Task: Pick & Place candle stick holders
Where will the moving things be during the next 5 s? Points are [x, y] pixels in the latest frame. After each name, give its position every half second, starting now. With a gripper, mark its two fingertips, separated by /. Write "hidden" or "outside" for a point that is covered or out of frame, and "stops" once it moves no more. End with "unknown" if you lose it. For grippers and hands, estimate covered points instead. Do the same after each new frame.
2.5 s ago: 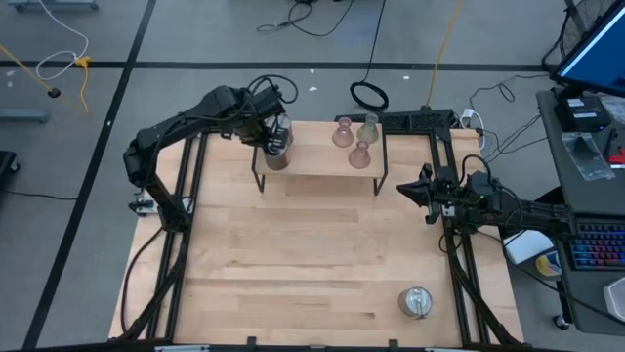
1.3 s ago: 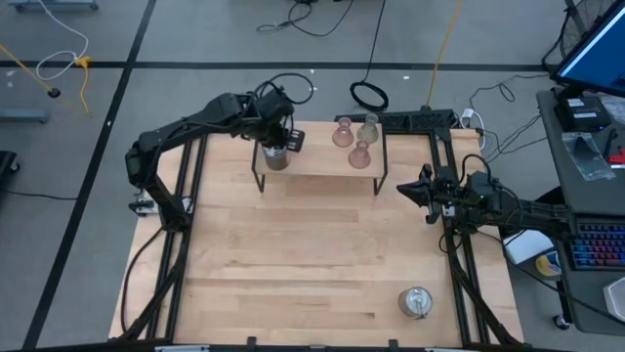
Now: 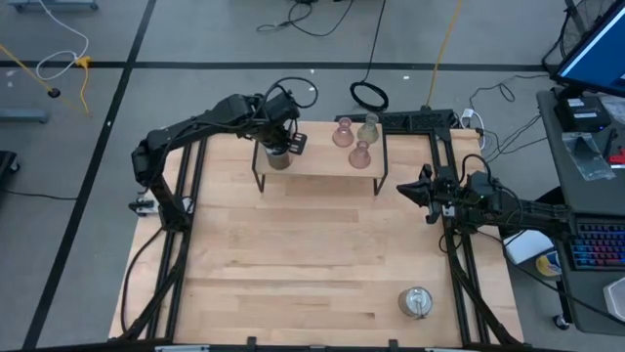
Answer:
robot's left gripper: [285, 145]/[285, 145] [281, 140]/[281, 140] [285, 144]/[285, 144] [297, 198]/[297, 198] [291, 217]/[291, 217] [277, 220]/[277, 220] [257, 210]/[257, 210] [245, 205]/[245, 205] [236, 201]/[236, 201] [232, 199]/[233, 199] [232, 198]/[232, 198]
robot's right gripper: [397, 188]/[397, 188] [397, 188]/[397, 188] [397, 190]/[397, 190] [397, 190]/[397, 190] [405, 204]/[405, 204] [405, 207]/[405, 207] [393, 219]/[393, 219] [401, 245]/[401, 245] [421, 269]/[421, 269] [425, 276]/[425, 276] [425, 290]/[425, 290]

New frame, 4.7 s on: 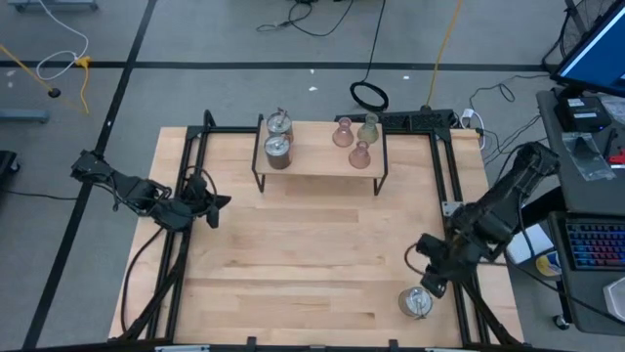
glass jar with silver lid: [415, 302] [415, 302] [415, 302] [415, 302] [415, 302] [414, 303] [409, 301] [395, 293] [372, 278] [348, 262] [335, 218]
robot's right gripper: [424, 283]/[424, 283] [425, 289]/[425, 289] [425, 290]/[428, 286] [425, 294]/[430, 288] [424, 291]/[429, 285] [423, 290]/[426, 287] [424, 286]/[424, 285] [406, 276]/[406, 276] [386, 269]/[386, 269] [360, 247]/[360, 247] [347, 196]/[347, 196]

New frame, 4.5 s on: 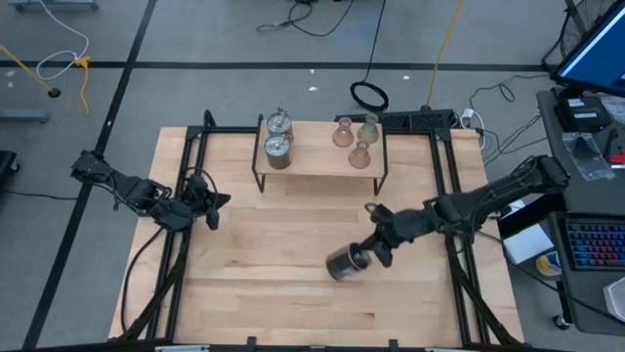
glass jar with silver lid: [348, 262] [335, 218] [323, 173] [317, 156] [316, 152] [316, 152] [316, 153] [312, 156] [311, 154] [313, 155] [316, 156]
robot's right gripper: [360, 247]/[360, 247] [347, 196]/[347, 196] [338, 159]/[338, 159] [332, 139]/[332, 139] [327, 136]/[327, 136] [328, 137]/[328, 137] [328, 138]/[328, 138] [323, 141]/[323, 141] [322, 138]/[322, 138] [320, 136]/[321, 134] [322, 142]/[323, 140]

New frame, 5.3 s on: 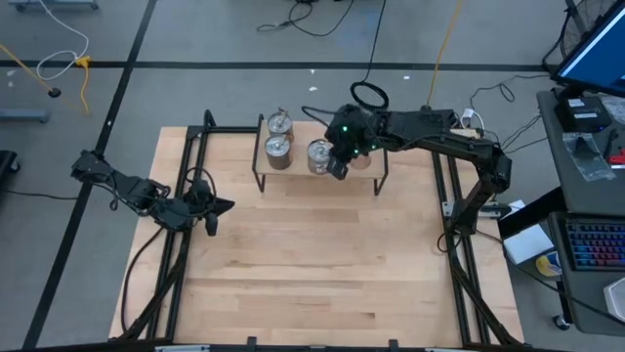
glass jar with silver lid: [319, 156] [319, 156] [321, 156] [321, 156] [317, 156] [315, 156] [313, 156] [311, 156] [308, 155] [304, 154] [302, 153]
robot's right gripper: [330, 154]/[331, 152] [326, 147]/[327, 145] [342, 147]/[343, 145] [339, 150]/[341, 148] [333, 148]/[334, 146] [329, 146]/[330, 144] [332, 159]/[333, 158] [324, 159]/[326, 158] [319, 153]/[320, 152] [319, 153]/[321, 151] [315, 158]/[317, 156]

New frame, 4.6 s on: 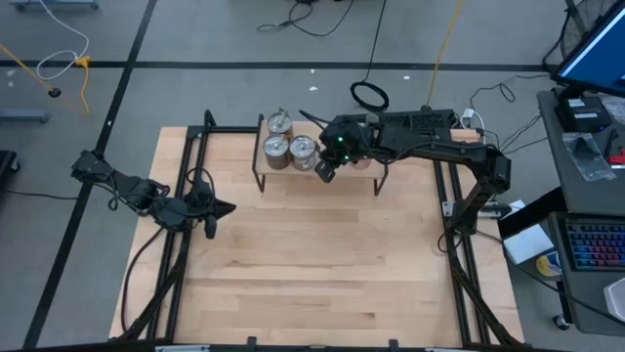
robot's left gripper: [237, 207]/[237, 208] [237, 207]/[237, 208] [237, 207]/[237, 208] [237, 207]/[237, 208] [237, 207]/[237, 208] [237, 207]/[237, 208] [238, 207]/[238, 208] [238, 207]/[238, 208] [238, 204]/[238, 205] [228, 195]/[228, 196] [225, 198]/[225, 199]
robot's right gripper: [319, 156]/[321, 154] [313, 158]/[314, 156] [311, 157]/[312, 156] [311, 154]/[313, 152] [308, 151]/[309, 150] [317, 156]/[318, 154] [362, 185]/[363, 182] [392, 190]/[392, 190] [404, 192]/[404, 192] [413, 198]/[413, 198] [415, 201]/[415, 201]

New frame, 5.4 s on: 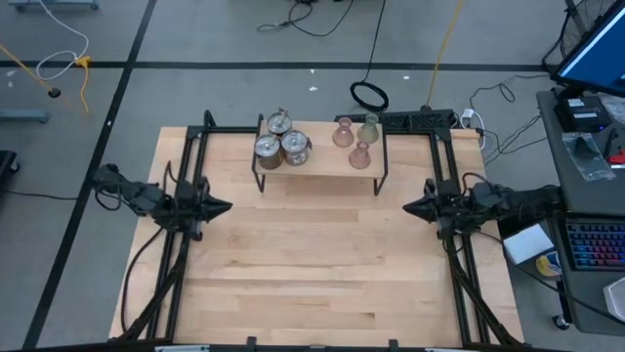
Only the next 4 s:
robot's right gripper: [405, 207]/[405, 207] [394, 214]/[394, 214] [391, 219]/[391, 219] [393, 226]/[393, 226] stops

